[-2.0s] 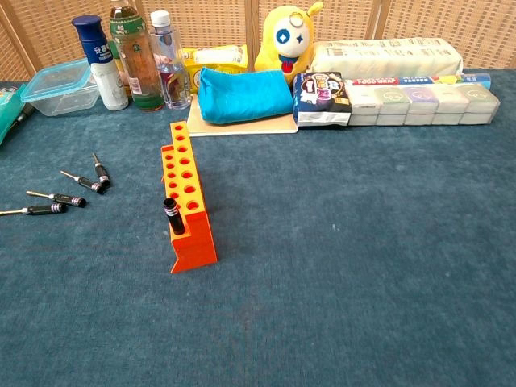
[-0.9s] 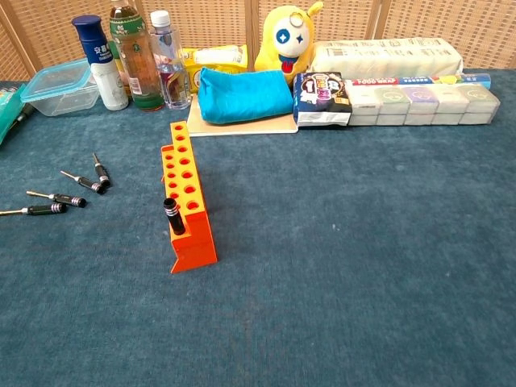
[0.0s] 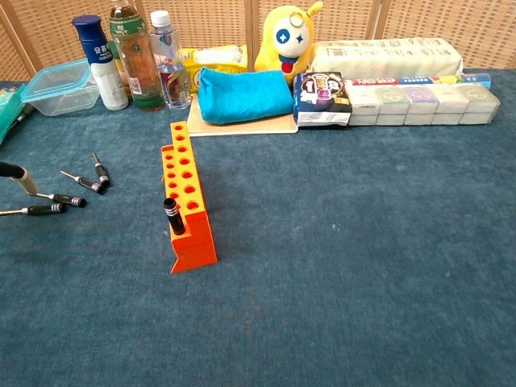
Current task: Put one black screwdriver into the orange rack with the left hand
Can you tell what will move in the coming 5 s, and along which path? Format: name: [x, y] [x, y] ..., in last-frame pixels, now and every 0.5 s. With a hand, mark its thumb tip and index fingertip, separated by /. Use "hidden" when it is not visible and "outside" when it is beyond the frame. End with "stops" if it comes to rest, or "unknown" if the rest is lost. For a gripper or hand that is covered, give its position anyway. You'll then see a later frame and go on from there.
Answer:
black screwdriver with gold shaft: [37, 210] [37, 210] [37, 210] [37, 210] [37, 210] [36, 212] [36, 213] [36, 215] [36, 215] [16, 228] [6, 234]
left robot hand: [0, 238]/[34, 193] [0, 244]/[36, 202] [0, 244]/[36, 200] [0, 244]/[39, 200] [0, 246]/[39, 204] [0, 248]/[51, 206] [0, 253]/[56, 210] [0, 252]/[51, 211] [7, 245]/[61, 200] [11, 243]/[57, 209] [12, 237]/[52, 211]

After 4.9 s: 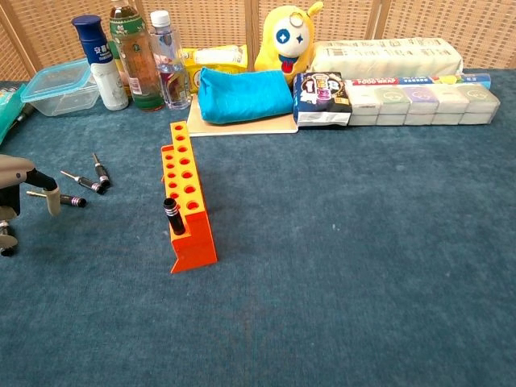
left robot hand: [15, 241]/[55, 214] [0, 222]/[39, 195] outside outside [0, 248]/[9, 235] [0, 252]/[19, 239] [0, 252]/[19, 239] [0, 252]/[19, 240] [0, 252]/[26, 239] [0, 253]/[28, 241] [3, 251]/[26, 244]

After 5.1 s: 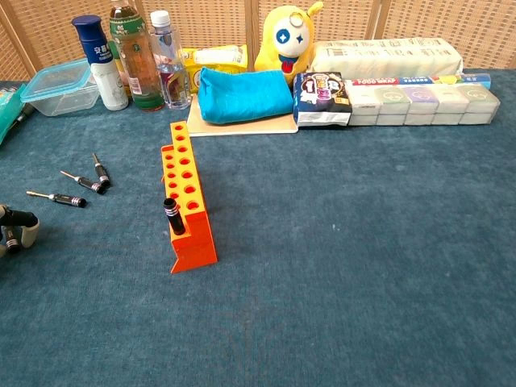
black screwdriver with gold shaft: [8, 231] [18, 230] [19, 227] [6, 213] [1, 183] [25, 159] [78, 143] [102, 151] [120, 157] [127, 155] [140, 170]
left robot hand: [4, 250]/[26, 245] [5, 250]/[23, 249] [5, 245]/[23, 246] [0, 218]/[9, 219] [0, 178]/[1, 176] [13, 147]/[18, 144] [47, 129]/[63, 125] [70, 137]/[88, 130] [92, 142]/[109, 134] [103, 137]/[120, 130] [119, 150]/[137, 145]

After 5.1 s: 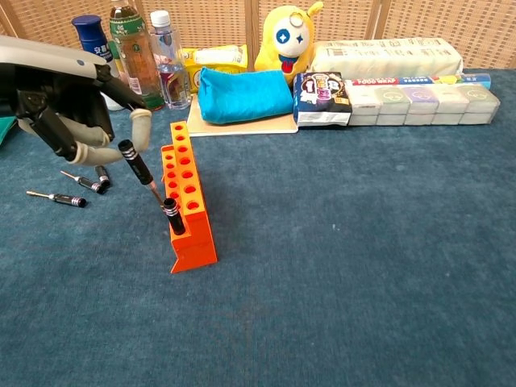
black screwdriver with gold shaft: [143, 174] [157, 179] [163, 179] [164, 179] [161, 181] [162, 180] [160, 179] [156, 178] [155, 181] [156, 186] [157, 194]
left robot hand: [123, 154]/[140, 149] [139, 160]/[156, 155] [146, 159]/[163, 154] [147, 160]/[165, 156] [144, 163]/[162, 158] [144, 162]/[162, 158] [142, 160]/[159, 156] [138, 161]/[154, 156] [137, 163]/[154, 159] [138, 169]/[154, 165] [137, 176]/[154, 174]

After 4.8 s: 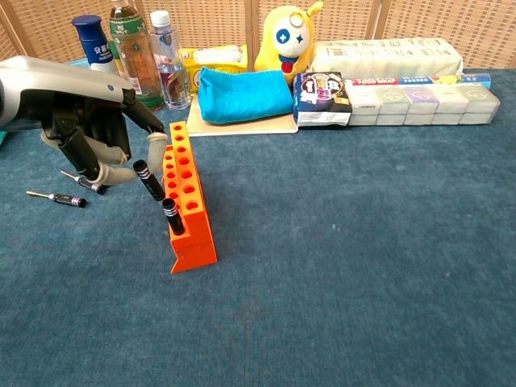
black screwdriver with gold shaft: [156, 191] [159, 198] [164, 202] [168, 204] [169, 206] [170, 208] [170, 208] [168, 209] stops
left robot hand: [136, 173]/[153, 171] [139, 180]/[156, 177] [147, 185]/[162, 183] [153, 188]/[168, 186] [155, 190]/[170, 188] [156, 192]/[172, 190] [157, 192]/[172, 190] [153, 194]/[169, 191] [156, 197]/[174, 189] [156, 185]/[185, 170] [135, 172]/[179, 139]

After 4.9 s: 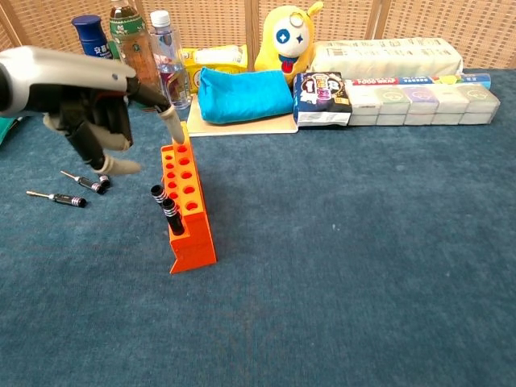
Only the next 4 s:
left robot hand: [139, 168]/[181, 141] [115, 189]/[175, 132] [131, 188]/[189, 127] [148, 194]/[206, 133] [158, 188]/[214, 126] [102, 152]/[168, 60] [68, 130]/[141, 20] outside outside

